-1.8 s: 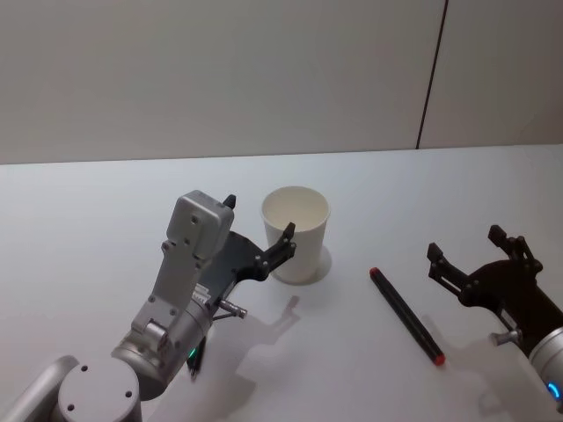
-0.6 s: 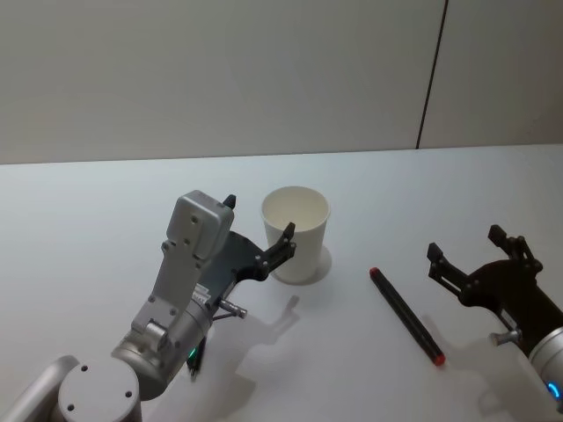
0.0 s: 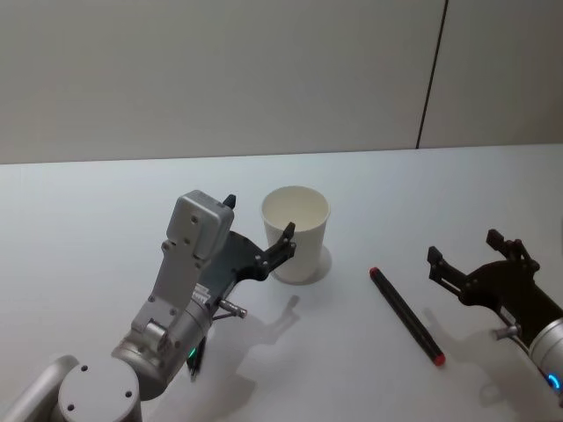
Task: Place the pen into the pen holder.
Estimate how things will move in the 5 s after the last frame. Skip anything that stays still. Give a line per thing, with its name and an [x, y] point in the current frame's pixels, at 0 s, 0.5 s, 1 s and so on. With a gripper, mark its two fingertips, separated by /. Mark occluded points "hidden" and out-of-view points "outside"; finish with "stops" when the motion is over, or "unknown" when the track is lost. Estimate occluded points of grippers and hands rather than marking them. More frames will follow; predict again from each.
black marker with red ends: [407, 316] [407, 316] [407, 316] [407, 316] [407, 316] [407, 316] [408, 314] [412, 302] [415, 289] [410, 251] [405, 213]
robot's right gripper: [432, 255]/[488, 237] [419, 266]/[473, 247] [402, 273]/[456, 255] [391, 279]/[445, 263] [382, 294]/[435, 279] [376, 303]/[426, 288] [384, 306]/[413, 296] [397, 304]/[407, 301] [403, 278]/[414, 275] [406, 242]/[416, 238] [397, 209]/[407, 204]

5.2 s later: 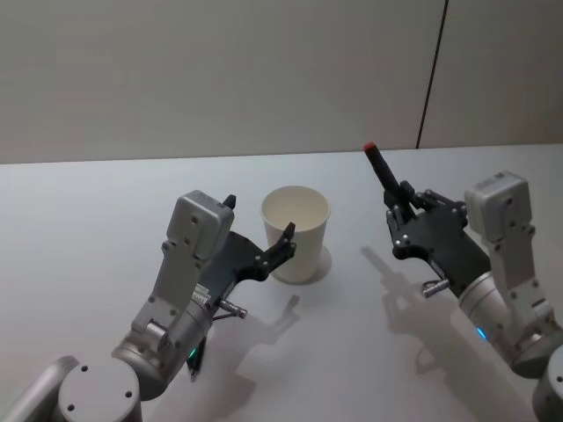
black marker with red ends: [399, 198] [370, 164] [340, 140] [323, 135] [302, 136] [286, 138] [282, 181] [284, 219] [287, 235] stops
robot's right gripper: [389, 195]/[399, 190] [361, 165]/[371, 157] [332, 144]/[341, 135] [316, 137]/[325, 129] [292, 139]/[300, 132] [278, 138]/[285, 131] [270, 142]/[279, 133] [258, 150]/[285, 124] [259, 152]/[298, 115] [285, 137]/[331, 103] [334, 136]/[389, 108]

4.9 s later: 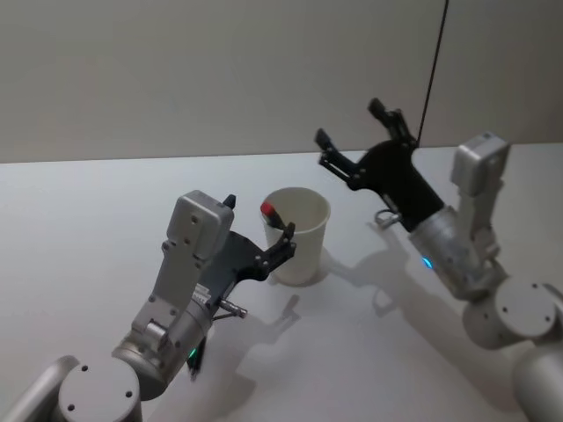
robot's left gripper: [231, 203]/[287, 231] [231, 203]/[287, 231] [231, 203]/[287, 231] [231, 203]/[287, 231] [231, 203]/[287, 231] [217, 211]/[273, 237] [202, 233]/[256, 257] [181, 262]/[235, 283] [168, 282]/[223, 301] [170, 295]/[218, 313] [185, 310]/[208, 320]
robot's right gripper: [321, 135]/[374, 106] [389, 151]/[449, 131] [436, 187]/[499, 175] [448, 206]/[511, 196] [451, 212]/[515, 203] stops

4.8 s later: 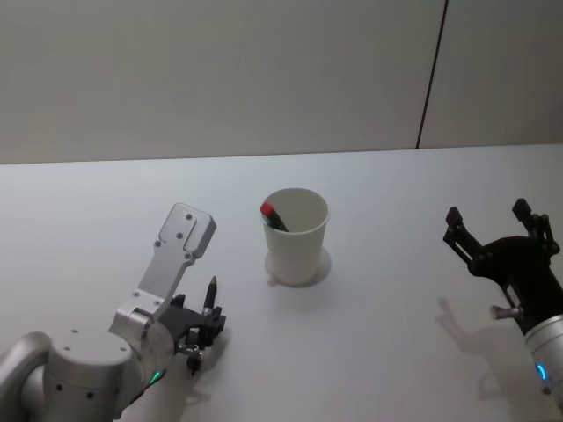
black pen with silver tip: [203, 326] [197, 326] [193, 315] [191, 281] [189, 234] [195, 192] [210, 167] [236, 171] [268, 206] [294, 251] [305, 277]
robot's left gripper: [180, 305]/[212, 318] [192, 318]/[201, 321] [190, 311]/[199, 314] [188, 274]/[196, 277] [183, 229]/[192, 232] [187, 190]/[197, 194] [203, 166]/[212, 170] [233, 164]/[241, 171] [274, 194]/[281, 205] [309, 247]/[312, 260] [318, 270]/[320, 283]

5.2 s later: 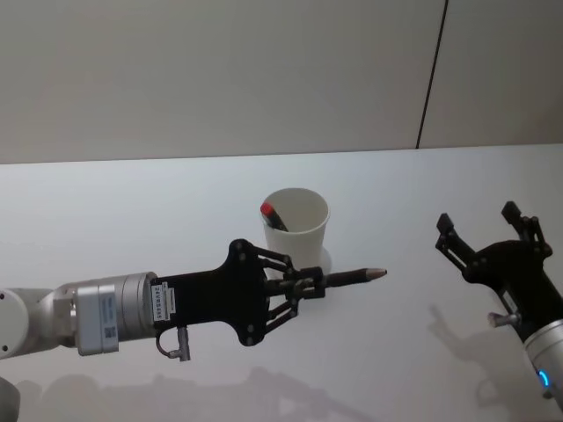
robot's right gripper: [442, 222]/[504, 209] [418, 243]/[475, 220] [394, 268]/[444, 235] [370, 300]/[408, 254] [347, 336]/[374, 274] [344, 336]/[367, 269] [343, 328]/[366, 261] [343, 312]/[361, 263] [353, 290]/[359, 274] [358, 283]/[362, 274] [362, 279]/[366, 270]

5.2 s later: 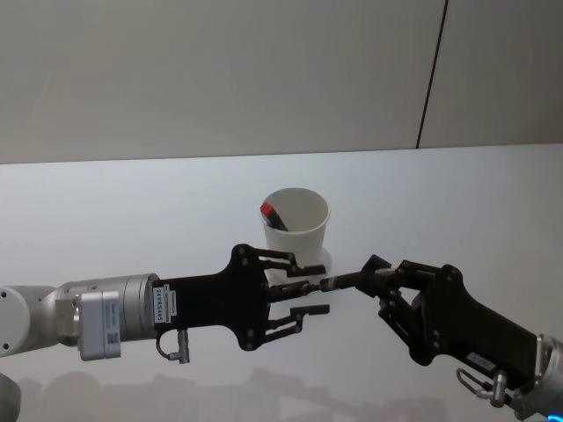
black pen with silver tip: [318, 286] [321, 285] [334, 278] [362, 264] [389, 236] [375, 201] [347, 180] [328, 172] [318, 172] [311, 194] [304, 221]
robot's left gripper: [323, 271]/[326, 302] [322, 251]/[330, 322] [320, 244]/[329, 330] stops
robot's right gripper: [363, 278]/[366, 269] [364, 277]/[368, 268] [370, 274]/[374, 265] [393, 259]/[398, 251] [412, 233]/[419, 226] [391, 194]/[398, 188] [355, 171]/[363, 166] [333, 160]/[341, 156] [322, 158]/[330, 154] [316, 154]/[324, 150] [311, 161]/[322, 155]

